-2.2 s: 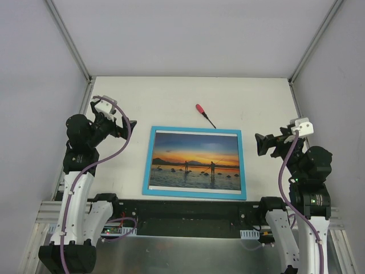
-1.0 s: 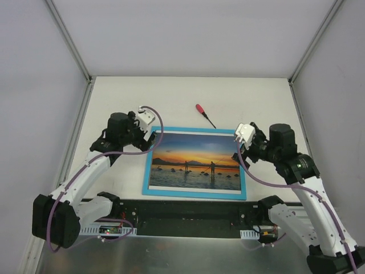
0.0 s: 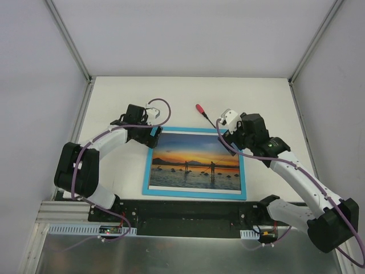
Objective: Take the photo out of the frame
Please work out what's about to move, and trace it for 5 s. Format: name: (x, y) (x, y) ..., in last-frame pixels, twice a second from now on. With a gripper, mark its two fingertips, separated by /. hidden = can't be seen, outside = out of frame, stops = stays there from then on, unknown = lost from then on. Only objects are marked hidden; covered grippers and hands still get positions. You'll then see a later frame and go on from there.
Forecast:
blue picture frame with photo: (195, 162) (195, 162) (195, 162) (195, 162) (195, 162) (195, 162) (194, 160) (190, 156) (187, 154) stops
robot's left gripper: (141, 136)/(156, 144) (143, 139)/(156, 144) (146, 140)/(157, 143) (151, 140)/(155, 141) (151, 140)/(154, 140) (151, 140)/(154, 140) (151, 136)/(154, 137) (147, 129)/(150, 129) stops
robot's right gripper: (227, 144)/(242, 130) (226, 145)/(241, 132) (225, 145)/(240, 132) (219, 153)/(229, 136) (208, 168)/(211, 148) (194, 180)/(194, 161) (192, 175)/(192, 156) (196, 163)/(199, 144) (181, 179)/(181, 160) (173, 188)/(170, 170) (170, 192)/(166, 174)

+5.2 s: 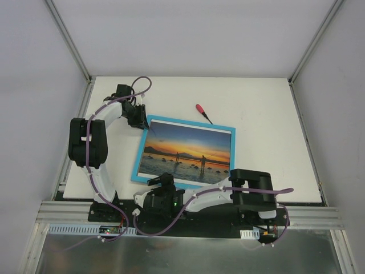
blue picture frame with photo: (187, 154) (186, 152) (185, 150) (181, 147) (178, 142) (185, 136) (189, 128) (193, 126) (195, 125) (199, 122) (203, 121)
red-handled screwdriver: (205, 115) (205, 114) (205, 113) (205, 113) (206, 112) (213, 110) (217, 109) hidden hidden hidden hidden
robot's left gripper: (145, 128)/(148, 127) (144, 128)/(146, 128) (145, 125)/(145, 125) (137, 120)/(143, 119) (131, 108)/(143, 108) (129, 110)/(142, 111) (128, 109)/(141, 111) (127, 106)/(140, 108) (127, 103)/(139, 107) (133, 108)/(143, 115) (133, 104)/(143, 113)
robot's right gripper: (168, 190)/(165, 174) (168, 185)/(167, 176) (169, 180)/(169, 177) (168, 178)/(168, 174) (165, 171)/(164, 167) (170, 155)/(170, 150) (171, 135)/(172, 130) (174, 127)/(177, 123) (178, 124)/(180, 119) (179, 116)/(182, 112) (182, 112)/(184, 108)

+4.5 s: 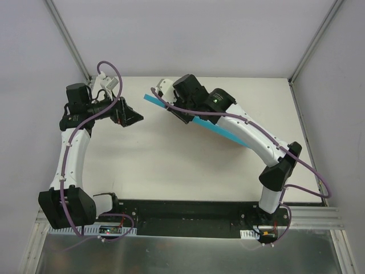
blue picture frame with photo: (200, 122) (204, 121) (212, 122) (221, 120) (226, 118) (231, 117) (229, 121) (225, 125) (221, 130) (207, 142) (195, 148)
robot's left gripper: (133, 108)/(143, 115) (133, 104)/(143, 113) (134, 106)/(143, 114) (138, 112)/(147, 117) (162, 115)/(173, 114) (176, 116)/(187, 113) (179, 121)/(190, 117) (184, 123)/(195, 120) (185, 123)/(195, 120) (171, 124)/(181, 120) (159, 128)/(169, 124)
robot's right gripper: (180, 116)/(182, 111) (182, 112)/(184, 108) (195, 97)/(198, 94) (210, 88)/(213, 86) (218, 84)/(221, 83) (230, 80)/(234, 80) (234, 81)/(238, 81) (235, 86)/(239, 86) (237, 96)/(241, 97) (235, 118)/(238, 119) (223, 128)/(226, 129)

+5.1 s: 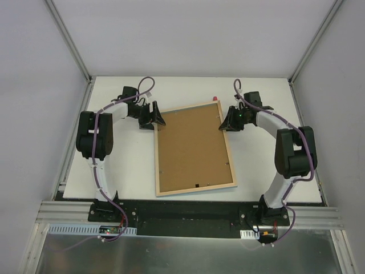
blue picture frame with photo: (193, 149) (177, 152) (174, 152) (174, 152) (174, 152) (174, 152) (179, 149) stops
red-handled screwdriver: (217, 109) (217, 109) (217, 109) (217, 109) (217, 109) (217, 109) (217, 109) (217, 109) (217, 109) (219, 106) (225, 97)
robot's left gripper: (156, 128)/(166, 124) (142, 127)/(152, 122) (139, 118)/(149, 113) (136, 119)/(147, 114) (136, 124)/(147, 120) (139, 123)/(147, 120) (149, 117)/(156, 114) (147, 118)/(155, 115) (133, 110)/(143, 105) (128, 110)/(139, 107) (132, 112)/(144, 107)
robot's right gripper: (220, 129)/(223, 130) (206, 135)/(209, 136) (201, 133)/(208, 134) (210, 131)/(222, 129) (219, 108)/(231, 105) (217, 110)/(228, 107) (219, 108)/(228, 105) (217, 106)/(227, 104) (215, 105)/(224, 103) (218, 106)/(218, 105) (226, 101)/(227, 102)

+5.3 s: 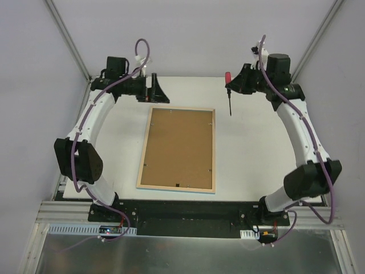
red-handled screwdriver: (229, 91) (228, 121) (236, 111) (238, 112) (237, 113) (233, 115) (226, 116) (225, 121) (232, 115) (241, 110) (241, 109)
robot's left gripper: (159, 101)/(170, 100) (215, 111)/(221, 114) (224, 118)/(230, 118) (233, 121)/(237, 119) (236, 125)/(236, 124) (229, 129)/(229, 129) (223, 130)/(223, 130) (223, 133)/(223, 133) (214, 122)/(217, 121) (222, 121)/(224, 121) (226, 125)/(228, 125)
robot's right gripper: (228, 86)/(229, 86) (228, 114)/(229, 115) (237, 105)/(237, 106) (239, 106)/(240, 107) (240, 106)/(240, 107) (233, 107)/(240, 110) (229, 111)/(235, 112) (219, 115)/(220, 116) (231, 107)/(233, 108) (240, 101)/(241, 103) (239, 101)/(240, 103)

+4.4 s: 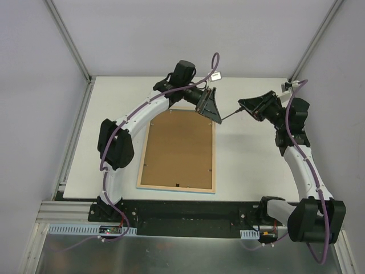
red-handled screwdriver: (241, 110) (241, 109) (240, 111) (239, 114) (237, 115) (235, 115) (236, 115) (250, 119) (260, 126) stops
robot's left gripper: (220, 120)/(222, 120) (226, 124)/(227, 124) (228, 126)/(228, 126) (227, 128)/(228, 128) (229, 131)/(229, 131) (228, 131)/(228, 131) (227, 131)/(228, 131) (189, 103)/(195, 104) (155, 122)/(169, 127) (148, 122)/(162, 129) (142, 122)/(159, 127)
robot's right gripper: (240, 100)/(241, 102) (239, 100)/(240, 103) (238, 102)/(239, 104) (230, 106)/(232, 110) (226, 110)/(227, 111) (226, 110)/(227, 112) (226, 111)/(227, 112) (240, 113)/(242, 113) (248, 125)/(251, 123) (247, 131)/(250, 129) (249, 128)/(252, 127)

